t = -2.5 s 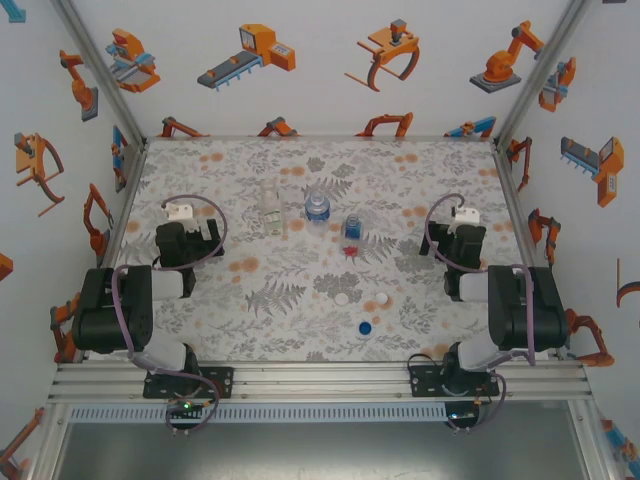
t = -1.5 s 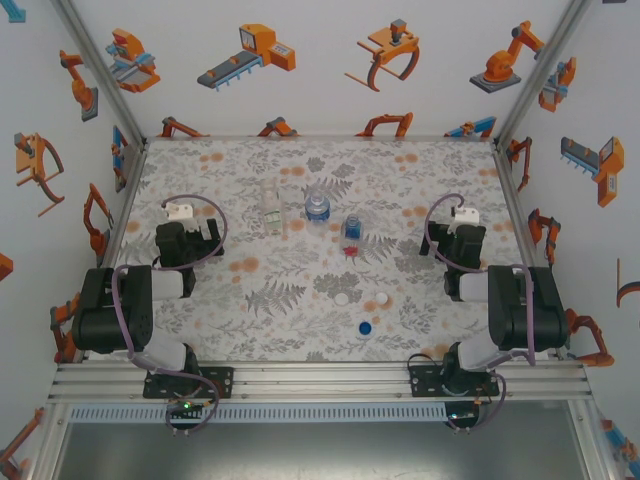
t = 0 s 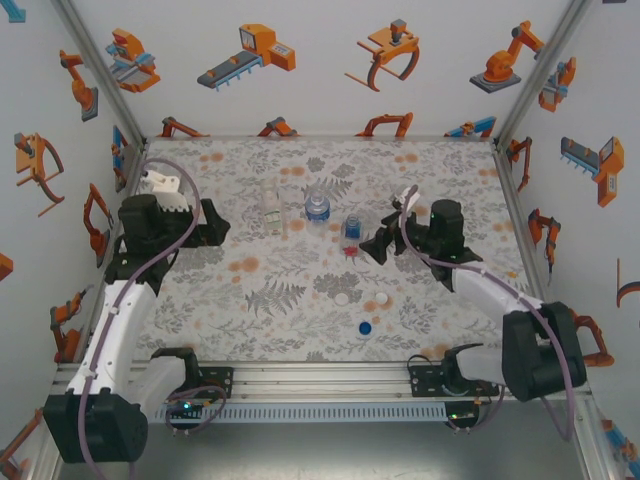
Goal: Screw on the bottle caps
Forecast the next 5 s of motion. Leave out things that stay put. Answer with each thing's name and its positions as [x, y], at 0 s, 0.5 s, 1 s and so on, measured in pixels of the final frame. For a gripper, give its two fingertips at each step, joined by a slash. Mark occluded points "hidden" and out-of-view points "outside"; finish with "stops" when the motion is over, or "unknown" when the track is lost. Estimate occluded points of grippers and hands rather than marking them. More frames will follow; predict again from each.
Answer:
clear bottle with blue and red label: [351, 236] [352, 235] [354, 235] [355, 234] [357, 242] [346, 244] [330, 241] [326, 239] [312, 233] [279, 222] [257, 225]
robot's left gripper: [191, 208]/[224, 209] [193, 212]/[225, 214] [195, 214]/[227, 216] [230, 218]/[256, 229] [292, 216]/[303, 246] [317, 219]/[321, 256] [337, 232]/[337, 264] [340, 238]/[340, 259] [338, 241]/[337, 259] [293, 219]/[297, 236] [271, 224]/[275, 239]
robot's right gripper: [361, 232]/[380, 211] [339, 227]/[351, 206] [338, 227]/[346, 212] [345, 221]/[353, 208] [346, 230]/[354, 216] [337, 233]/[341, 217] [322, 233]/[324, 215] [320, 231]/[322, 214] [327, 229]/[336, 204] [341, 227]/[360, 215] [353, 263]/[373, 264]

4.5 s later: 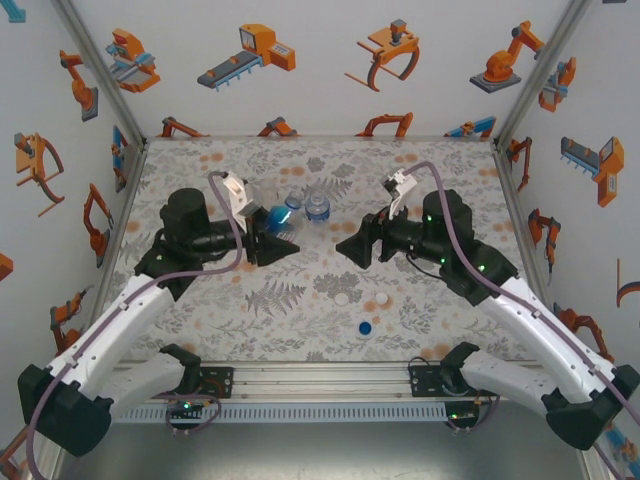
clear bottle with blue and red label: [279, 222] [257, 225] [246, 227] [243, 226] [242, 226] [242, 226] [243, 229] [236, 238] stops
blue bottle cap: [365, 328] [365, 328] [365, 328] [365, 328] [365, 328] [364, 328] [370, 292] [365, 272] stops
robot's left gripper: [293, 219]/[297, 236] [271, 224]/[275, 239] [258, 223]/[267, 237] [254, 220]/[264, 234] [254, 220]/[264, 234] [255, 220]/[264, 234] [254, 224]/[264, 237] [247, 234]/[258, 247] stops
robot's right gripper: [341, 227]/[360, 214] [353, 262]/[373, 263] [357, 300]/[376, 299] [357, 306]/[375, 305] [356, 310]/[371, 310] [357, 312]/[369, 311] [364, 275]/[376, 276] [357, 258]/[368, 257] stops

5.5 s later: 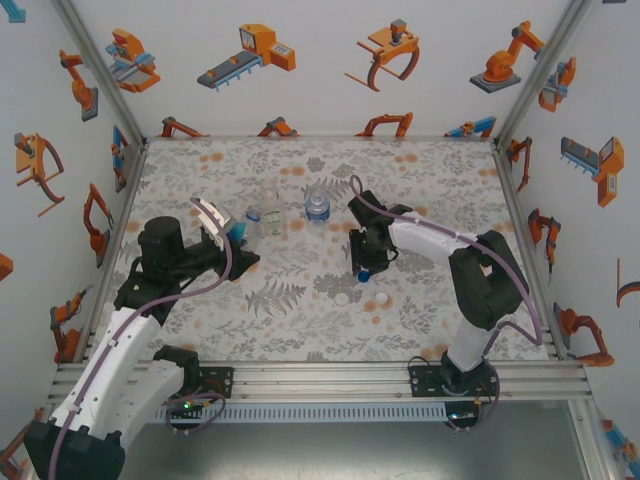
robot's right gripper: [355, 259]/[368, 259] [355, 262]/[368, 263] [355, 258]/[370, 259] [358, 262]/[375, 263] [359, 265]/[373, 266] [360, 263]/[367, 264] [361, 252]/[368, 258] [375, 254]/[389, 261] [355, 250]/[371, 252] [351, 255]/[365, 256] [352, 255]/[364, 255]

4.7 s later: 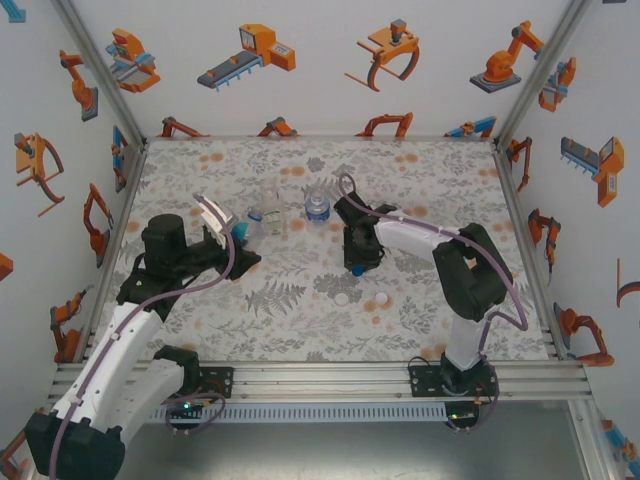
clear bottle with blue and red label: [239, 236] [239, 236] [252, 244] [268, 255] [280, 269] [288, 279] [289, 280] [289, 281] [290, 280] [292, 279] [294, 276]
blue bottle cap: [357, 270] [357, 270] [352, 261] [346, 250] [335, 259] [326, 271] [324, 273] [323, 274] [321, 273] [322, 271] [325, 268]
robot's left gripper: [250, 232]/[261, 244] [250, 232]/[261, 244] [254, 234]/[264, 246] [281, 249]/[286, 266] [299, 269]/[300, 288] [304, 275]/[302, 294] [304, 278]/[302, 297] [305, 279]/[303, 298] [305, 280]/[303, 299] [307, 275]/[306, 294] [305, 273]/[306, 291]
robot's right gripper: [351, 255]/[364, 255] [352, 255]/[363, 255] [355, 248]/[366, 248] [339, 237]/[348, 230] [325, 258]/[327, 244] [320, 272]/[320, 257] [318, 275]/[317, 260] [317, 276]/[316, 261] [315, 274]/[315, 260] [317, 252]/[323, 247] [327, 245]/[334, 253]

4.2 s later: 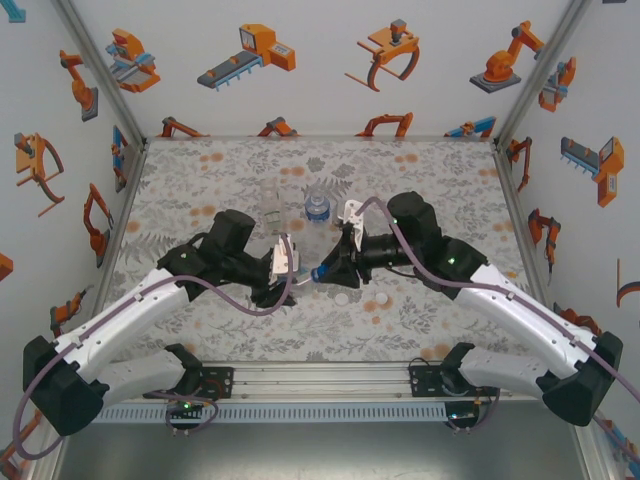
robot's left gripper: [306, 278]/[305, 297] [306, 274]/[306, 292] [306, 270]/[308, 288] [311, 270]/[311, 289] [311, 273]/[310, 292] [311, 275]/[310, 295] [311, 276]/[310, 296] [309, 271]/[309, 290] [306, 266]/[308, 284] [312, 264]/[312, 283] [312, 268]/[312, 288]
robot's right gripper: [315, 266]/[316, 253] [323, 246]/[331, 249] [327, 241]/[335, 248] [327, 229]/[344, 223] [328, 271]/[328, 245] [326, 274]/[324, 251] [320, 271]/[318, 258] [320, 247]/[326, 243] [326, 237]/[334, 243] [319, 226]/[337, 221] [326, 267]/[326, 238]

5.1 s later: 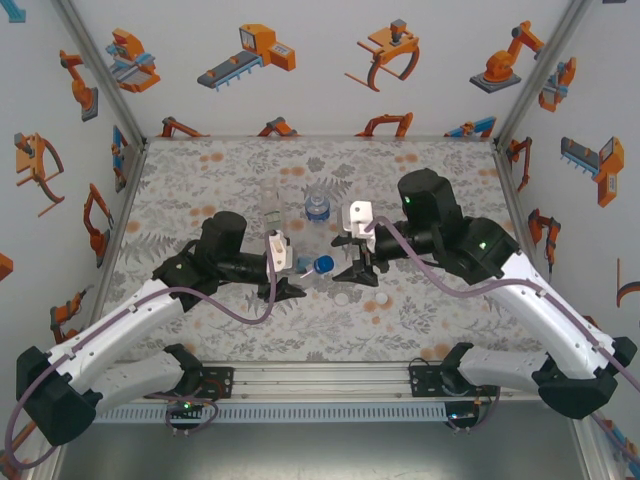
robot's right gripper: [327, 271]/[325, 242] [321, 272]/[318, 252] [316, 262]/[317, 249] [322, 236]/[330, 238] [321, 224]/[337, 229] [322, 236]/[330, 220] [325, 270]/[322, 245] [320, 272]/[318, 252] [319, 267]/[317, 252] [321, 243]/[329, 241] [326, 232]/[338, 237]

